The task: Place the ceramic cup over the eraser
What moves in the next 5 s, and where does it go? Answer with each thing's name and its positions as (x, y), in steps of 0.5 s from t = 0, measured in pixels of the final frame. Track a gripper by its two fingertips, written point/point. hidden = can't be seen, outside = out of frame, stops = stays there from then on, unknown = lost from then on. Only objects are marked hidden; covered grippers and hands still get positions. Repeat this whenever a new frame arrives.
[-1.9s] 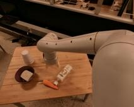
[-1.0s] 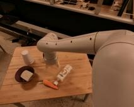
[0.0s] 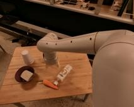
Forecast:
robot's right gripper: (47, 71)/(60, 69) (47, 71)/(60, 69) (46, 71)/(59, 69) (36, 68)/(49, 63) (23, 64)/(37, 58) (19, 60)/(33, 54) (18, 58)/(31, 51) (16, 56)/(28, 49) (17, 55)/(28, 48) (21, 56)/(32, 50) (21, 57)/(32, 51)

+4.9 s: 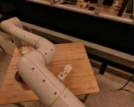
white cup: (28, 57) (28, 57) (28, 57) (29, 57) (29, 57) (30, 57) (30, 57) (29, 56) (29, 56) (29, 56) (27, 54)
robot's right gripper: (21, 57)/(32, 51) (21, 57)/(32, 51) (22, 57)/(33, 52) (22, 58)/(33, 52) (24, 57)/(32, 53) (27, 56)/(29, 55) (27, 54)/(28, 54) (27, 54)/(28, 54) (27, 54)/(28, 54) (27, 54)/(28, 53) (19, 47)/(20, 46)

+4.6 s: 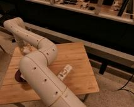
white cup: (29, 56) (26, 54) (24, 51) (25, 49) (30, 48) (35, 47) (38, 46) (40, 46) (42, 47) (43, 48) (44, 50)
robot's right gripper: (26, 53)/(27, 52) (19, 47)/(20, 46) (20, 48)/(21, 47) (21, 46)/(22, 46) (26, 46)/(27, 46) (34, 46)/(35, 46) (36, 44)/(37, 44) (39, 44)/(40, 44) (41, 45)/(42, 45) (43, 46)/(44, 46) (43, 48)/(44, 48)

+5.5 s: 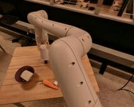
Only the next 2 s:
white cup: (45, 53) (44, 54) (43, 56) (44, 58) (45, 58)
robot's right gripper: (44, 50)/(45, 50) (43, 52)/(44, 51) (42, 53)/(43, 53) (44, 55)/(44, 55) (44, 56)/(46, 55)

